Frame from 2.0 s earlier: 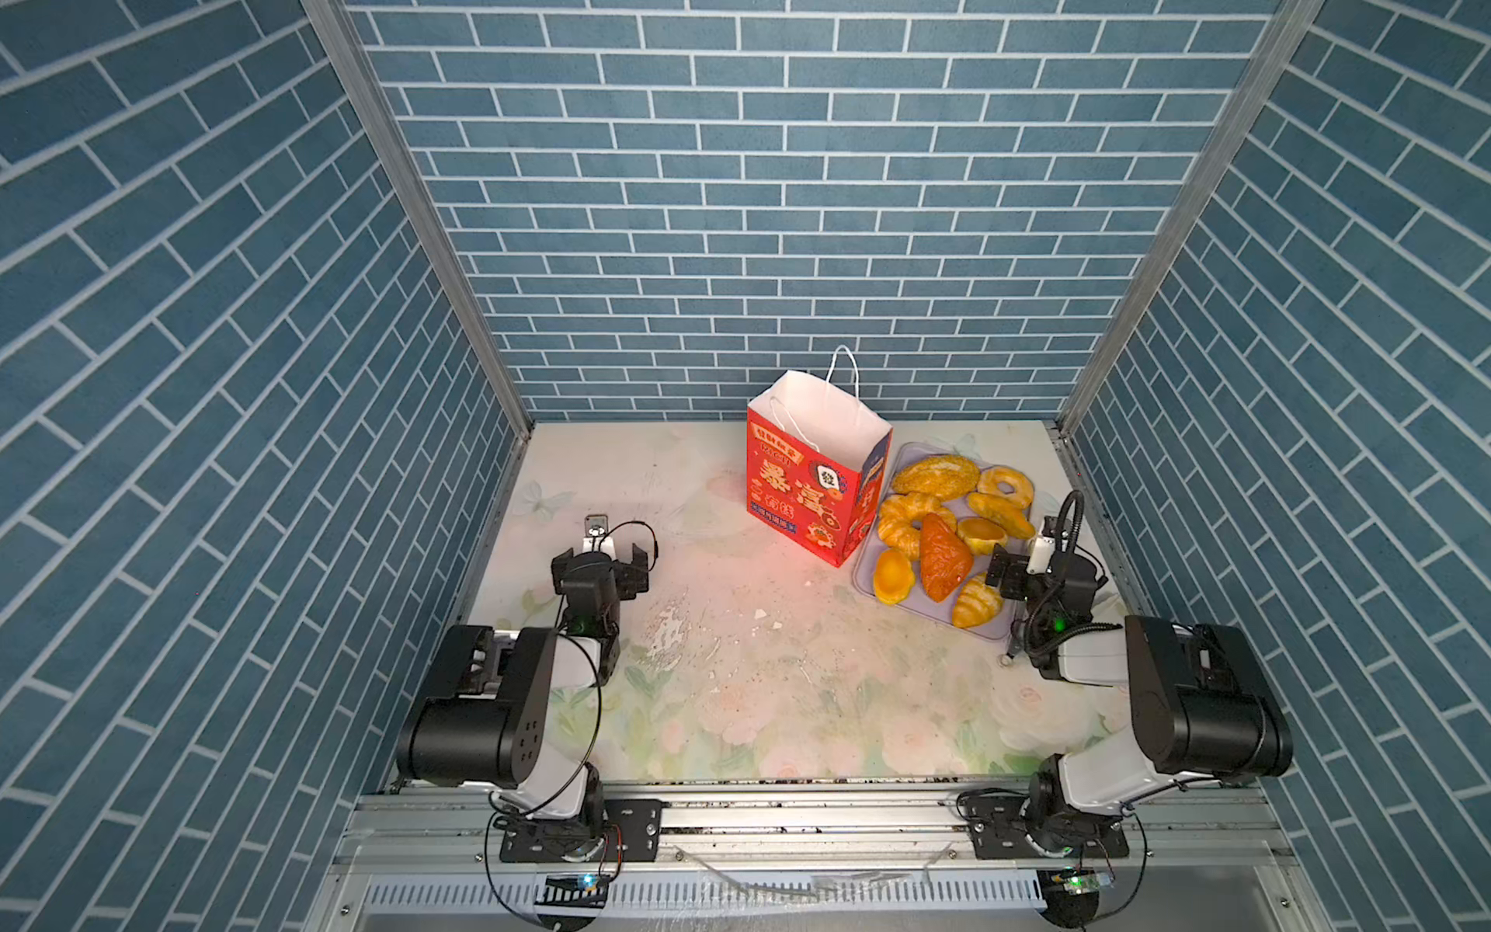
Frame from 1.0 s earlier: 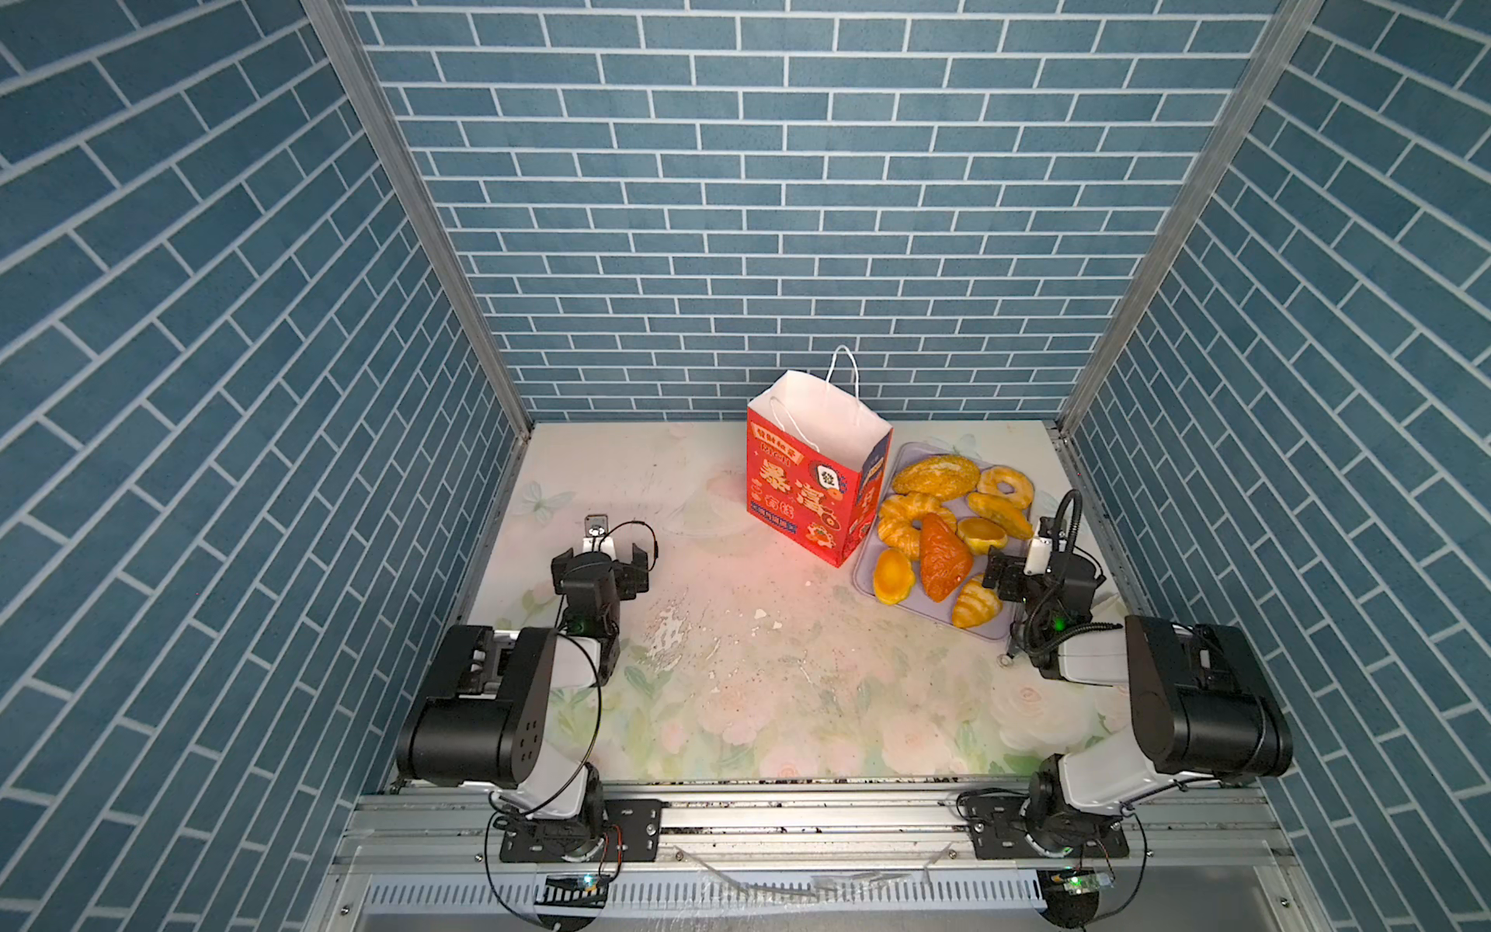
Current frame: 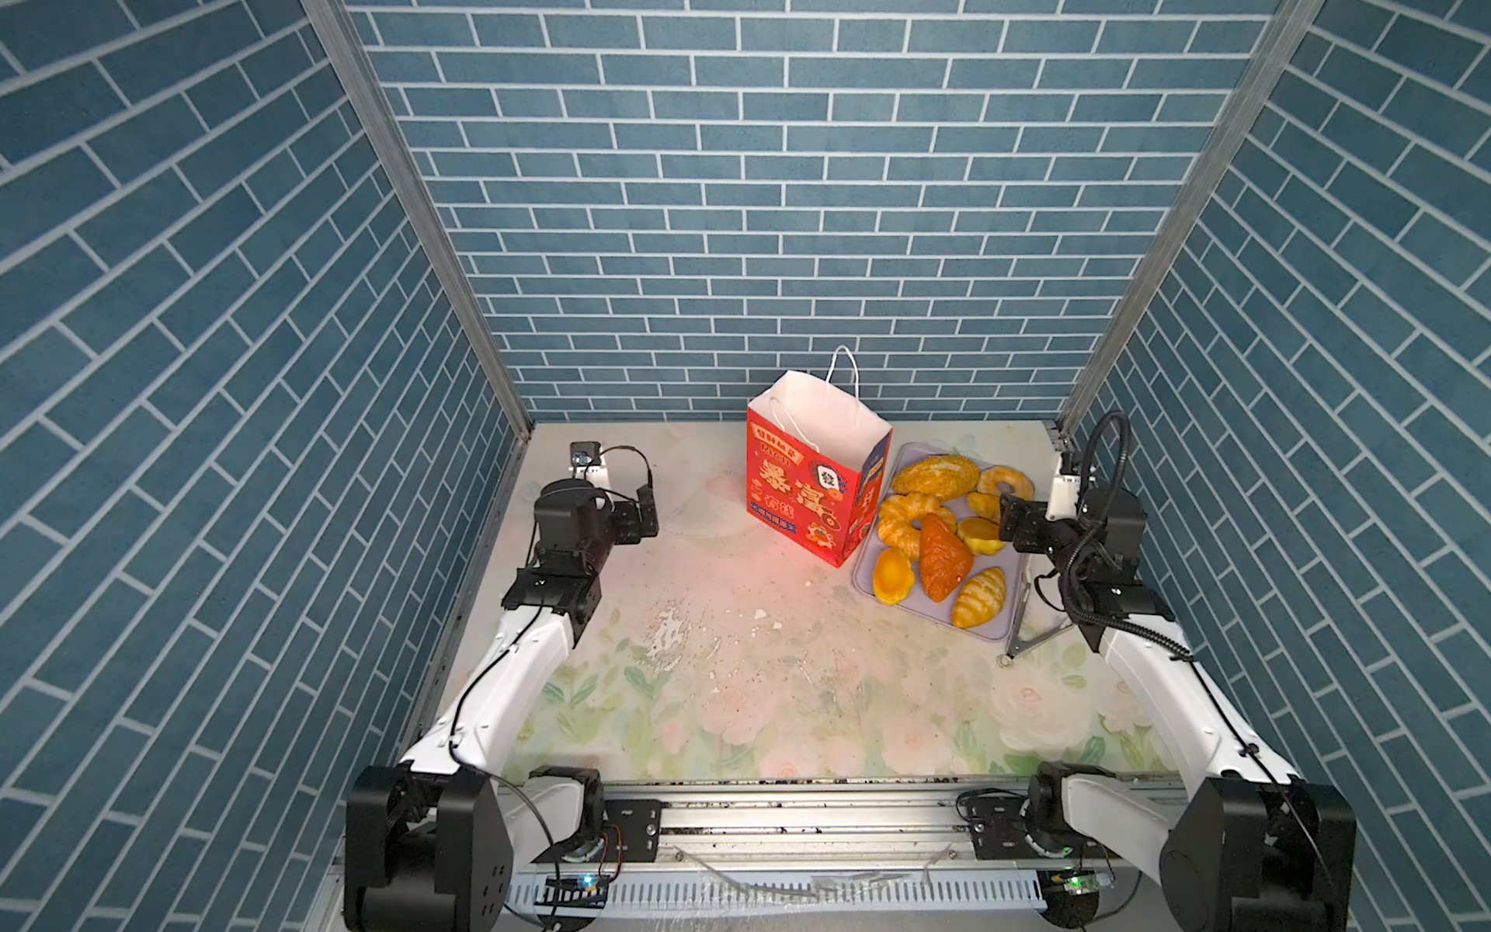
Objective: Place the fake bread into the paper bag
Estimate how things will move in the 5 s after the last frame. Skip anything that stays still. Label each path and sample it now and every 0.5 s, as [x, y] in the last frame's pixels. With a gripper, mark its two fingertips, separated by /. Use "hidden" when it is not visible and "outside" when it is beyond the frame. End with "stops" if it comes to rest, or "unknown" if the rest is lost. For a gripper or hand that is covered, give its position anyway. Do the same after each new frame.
red paper bag: [818, 466] [818, 466] [818, 466] [808, 466] [797, 480] [792, 487] [792, 487] [764, 483] [749, 478] stops
robot's left gripper: [594, 489]/[653, 488] [660, 466]/[717, 474] [684, 437]/[743, 449] [669, 440]/[731, 450] [658, 431]/[723, 435] [686, 427]/[746, 432] [728, 413]/[742, 412] [696, 411]/[696, 411] [684, 409]/[692, 407] [670, 423]/[705, 418] [699, 437]/[710, 436]
robot's right gripper: [1001, 497]/[1053, 500] [943, 486]/[989, 483] [911, 447]/[953, 443] [868, 469]/[906, 461] [837, 491]/[875, 478] [855, 482]/[896, 469] [882, 480]/[927, 472] [946, 494]/[991, 498] [988, 551]/[1034, 565] [1023, 620]/[1075, 648] [1026, 635]/[1077, 666]

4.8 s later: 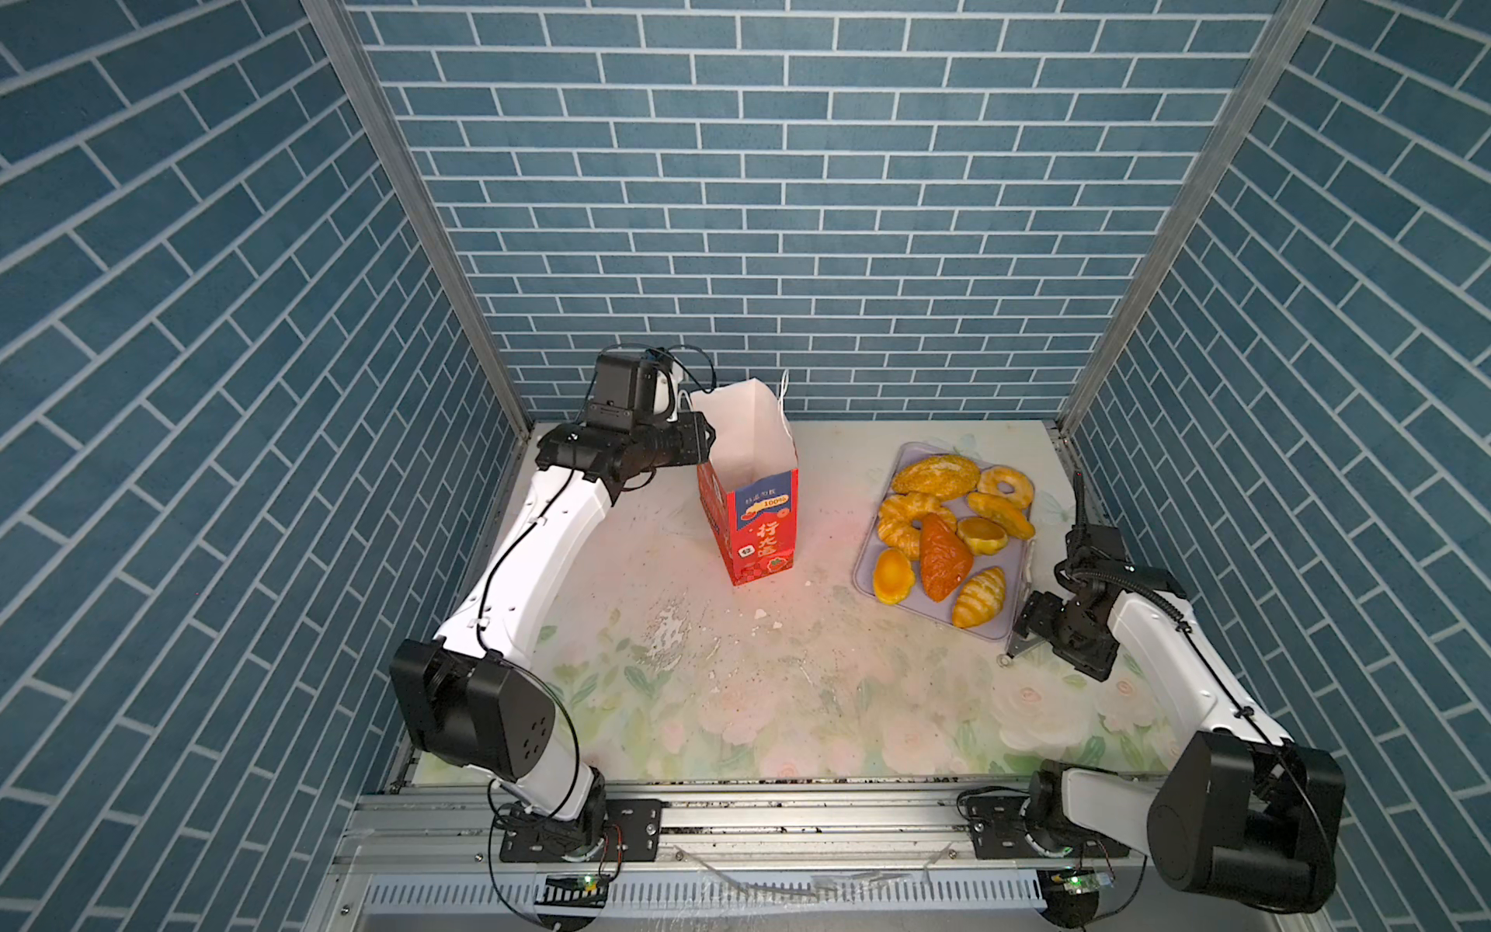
red paper bag: [748, 478] [736, 482] [721, 484] stops
robot's left gripper: [691, 433]/[715, 431] [697, 428]/[697, 428] [681, 433]/[705, 432] [655, 441]/[686, 439] [653, 440]/[684, 437] stops
robot's right gripper: [1025, 635]/[1075, 666] [1035, 637]/[1084, 671] [1023, 640]/[1067, 677] [1014, 621]/[1051, 652] [1020, 629]/[1057, 661] [1024, 631]/[1066, 664] [1028, 630]/[1064, 654] [1022, 622]/[1050, 634] [1008, 617]/[1034, 625] [1003, 614]/[1041, 631] [1017, 627]/[1056, 646]

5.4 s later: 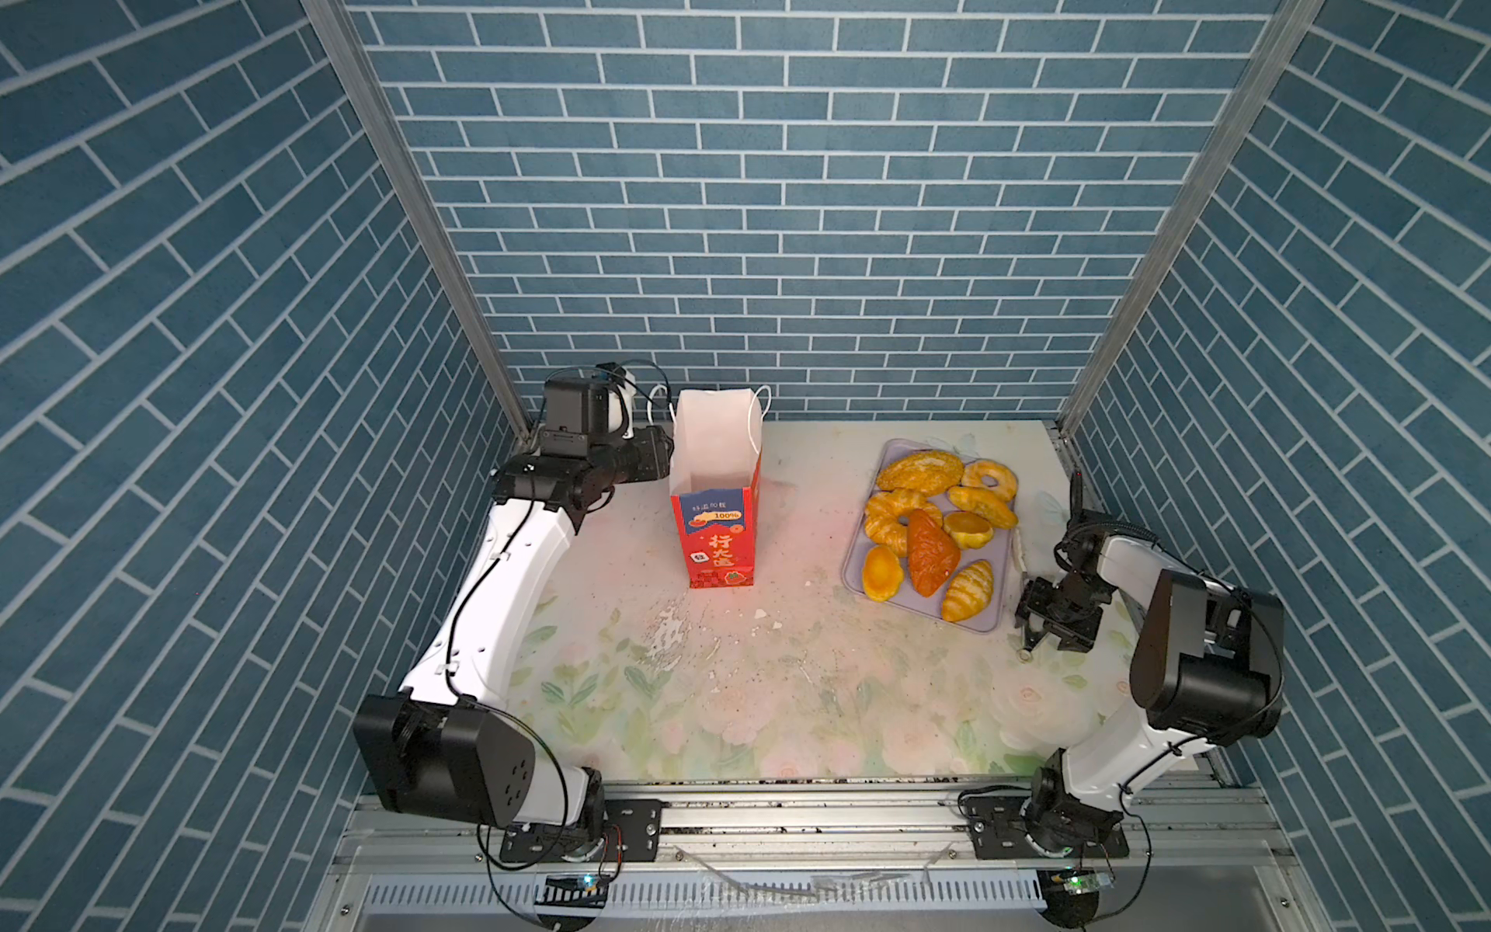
metal tongs with pale tips: [1032, 587] [1031, 587] [1030, 587] [1033, 587] [1036, 566] [1023, 521] [977, 516] [940, 527] [936, 531] [944, 517] [915, 422]
large orange-brown croissant: [929, 552] [929, 552] [929, 552] [929, 552] [929, 552] [929, 552] [929, 552] [929, 553] [930, 554] [933, 538] [890, 428]
robot's right gripper: [1018, 626]/[1056, 647] [1009, 611]/[1047, 633] [1013, 614]/[1050, 632] [1018, 614]/[1050, 630] [1039, 598]/[1066, 609] [1041, 547]/[1073, 553] [980, 531]/[1010, 530] [959, 544]/[985, 539] [952, 548]/[971, 543] [962, 539]/[979, 535] [942, 462]/[957, 458]

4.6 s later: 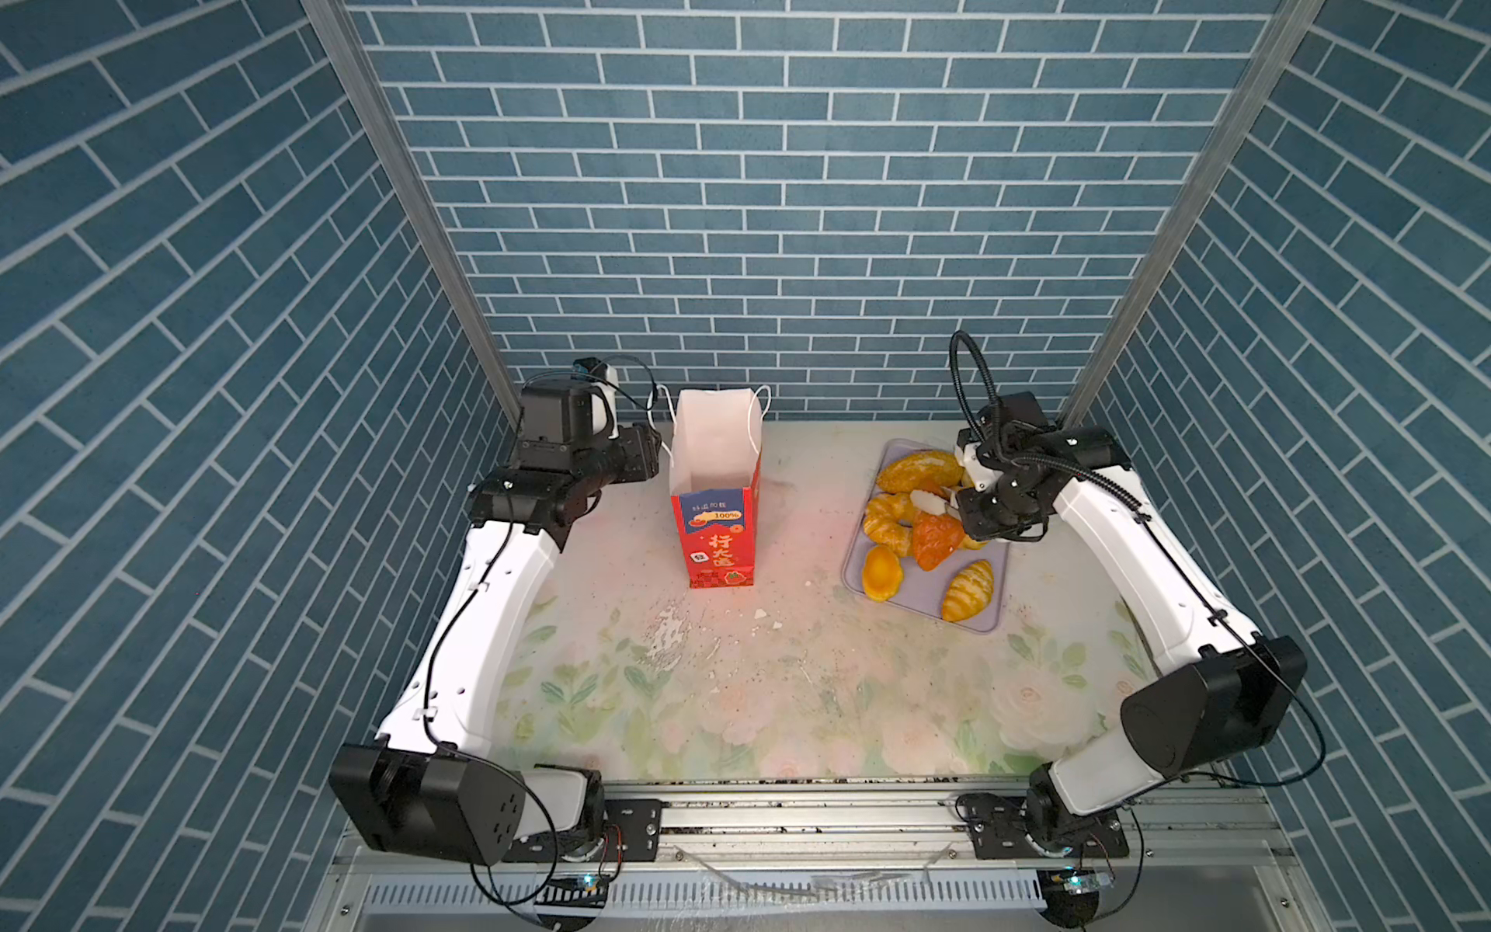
metal tongs with pale tips: [948, 508] [899, 394] [791, 333] [741, 379] [734, 409] [769, 355] [874, 329] [940, 472] [930, 553] [930, 525] [931, 497]
large orange-brown croissant: [934, 529] [871, 396] [758, 332] [707, 383] [714, 457] [730, 487] [738, 496] stops
small yellow oval bun: [881, 573] [881, 573] [881, 573] [881, 573] [881, 573] [881, 573] [881, 573] [881, 573] [881, 571] [889, 531] [897, 491]
robot's right gripper: [966, 529]/[983, 524] [921, 421]/[936, 416] [827, 347]/[840, 339] [772, 404]/[782, 394] [773, 451]/[787, 437] [782, 410]/[802, 393] [893, 367]/[920, 358] [959, 499]/[987, 494] [947, 582]/[976, 579] [910, 587]/[935, 584] [919, 576]/[936, 573]

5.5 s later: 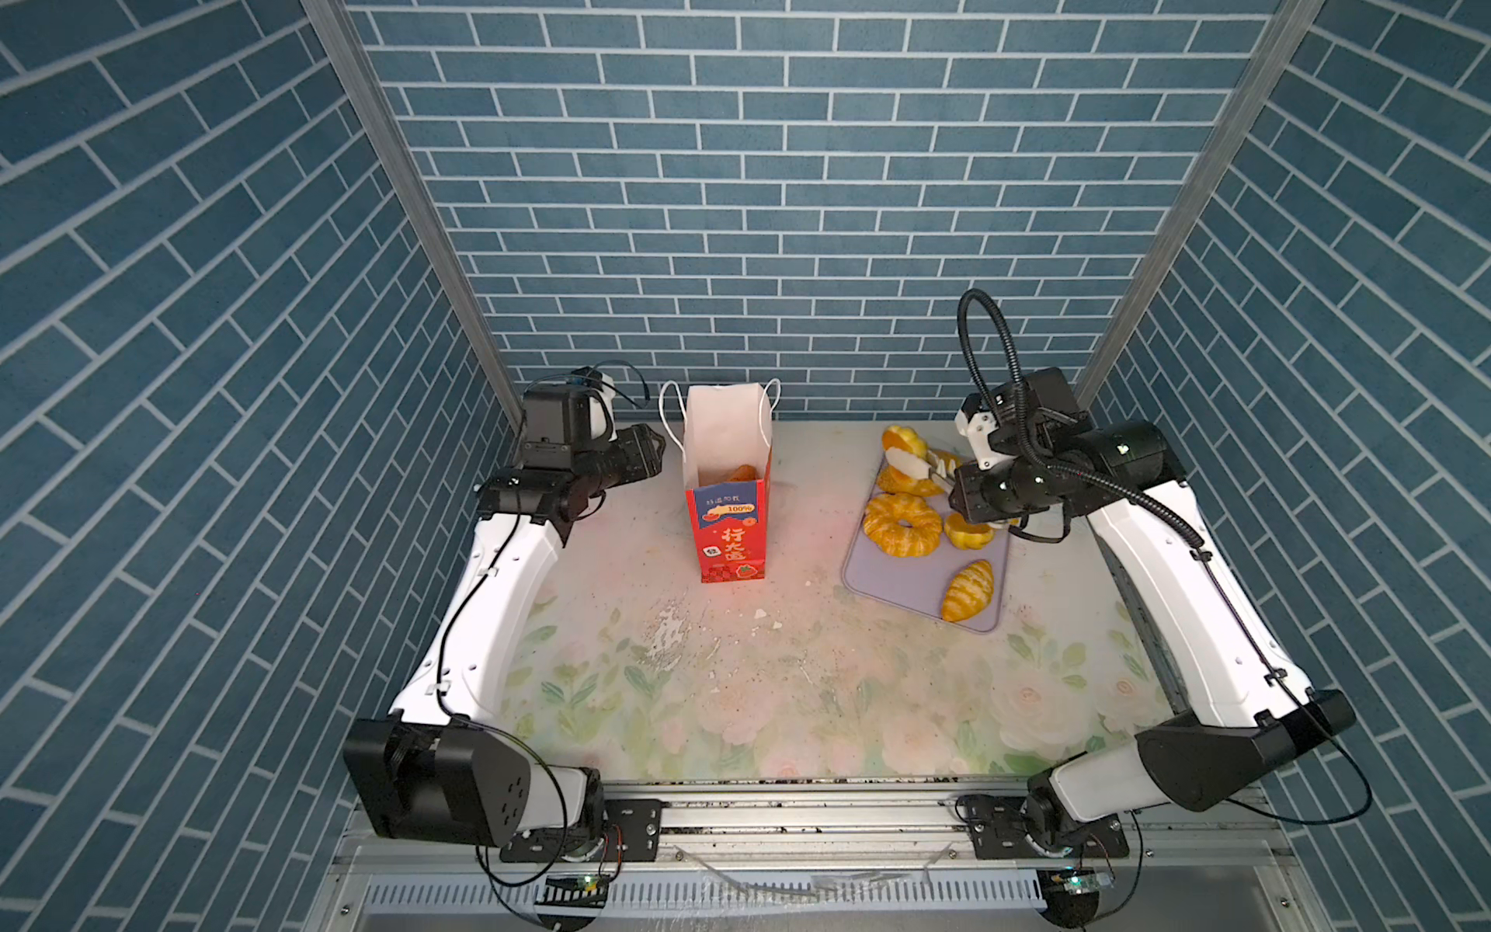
metal tongs with pale tips: [932, 471] [867, 364] [788, 354] [768, 394] [757, 425] [766, 407] [895, 388] [976, 495] [978, 557] [974, 583] [976, 585]
small yellow oval bun: [904, 454] [832, 332] [747, 326] [731, 373] [722, 412] hidden hidden hidden hidden hidden hidden
robot's right gripper: [952, 502]/[969, 500] [900, 397]/[915, 390] [826, 390]/[839, 380] [795, 425]/[806, 414] [797, 457]/[817, 437] [804, 440]/[826, 419] [921, 424]/[951, 410] [996, 529]/[1028, 527] [999, 592]/[1031, 593] [985, 601]/[1014, 604] [982, 608]/[1004, 611]

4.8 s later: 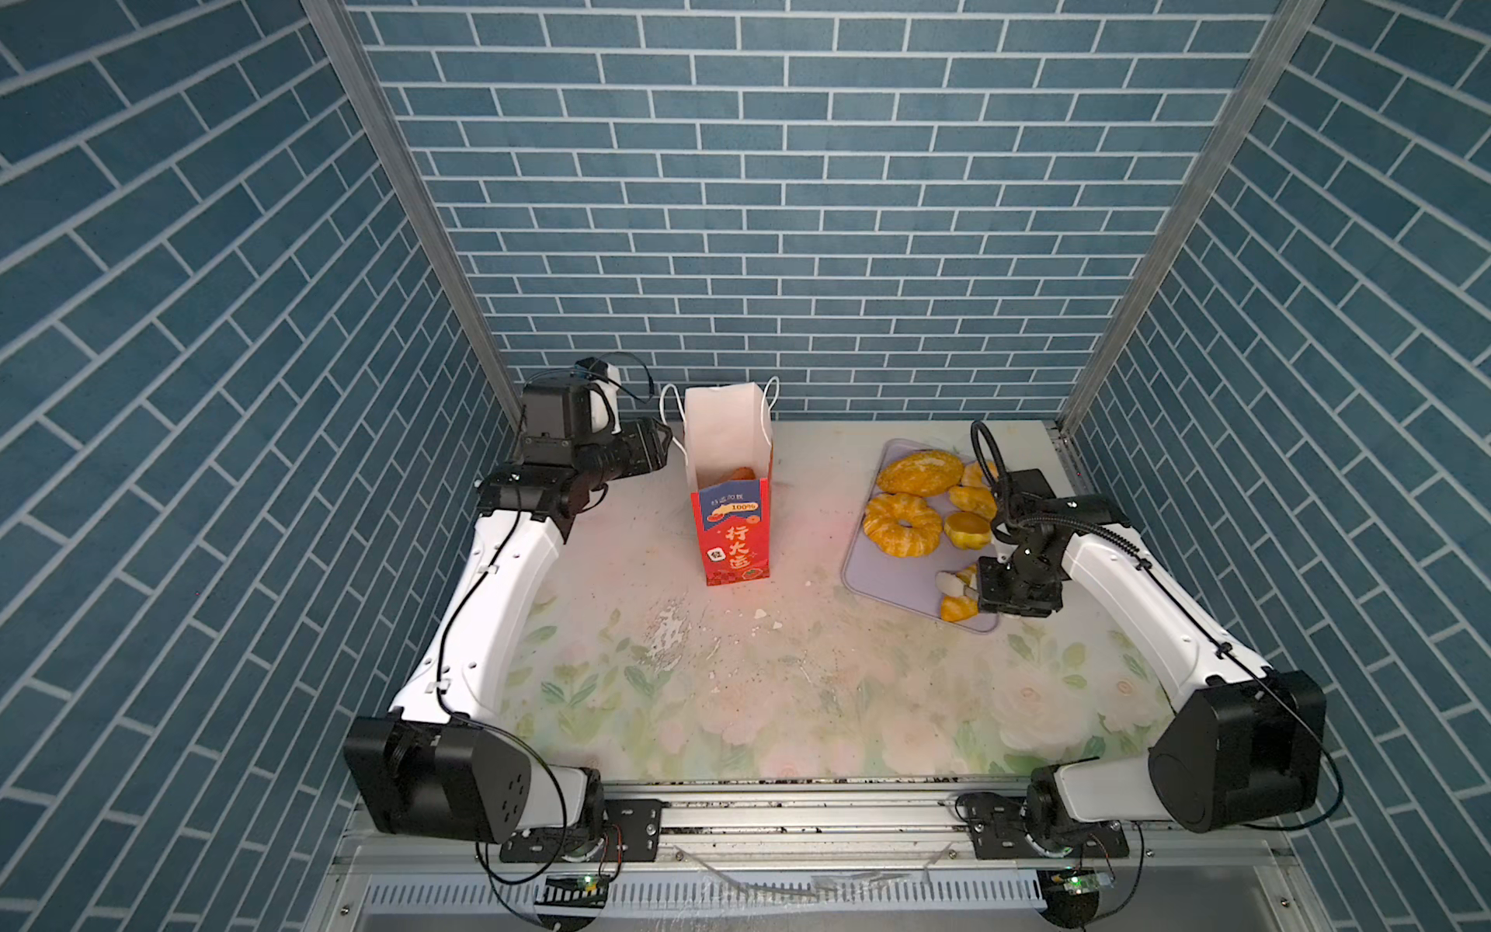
metal tongs with pale tips: [972, 585] [978, 578] [982, 565] [975, 524] [934, 453] [827, 392] [750, 418] [760, 426] [808, 399] [871, 437] [939, 498]
striped yellow croissant: [965, 594] [965, 583] [966, 566] [956, 517] [906, 436] [795, 374] [719, 405] [722, 435] [711, 474] stops
robot's right gripper: [981, 609]/[1009, 612] [983, 608]/[1004, 611] [996, 593]/[1016, 596] [1000, 563]/[1020, 564] [968, 492]/[986, 491] [863, 409]/[879, 401] [790, 450]/[804, 439] [784, 459]/[804, 442] [818, 435]/[842, 418] [985, 465]/[1017, 457] [998, 560]/[1028, 561]

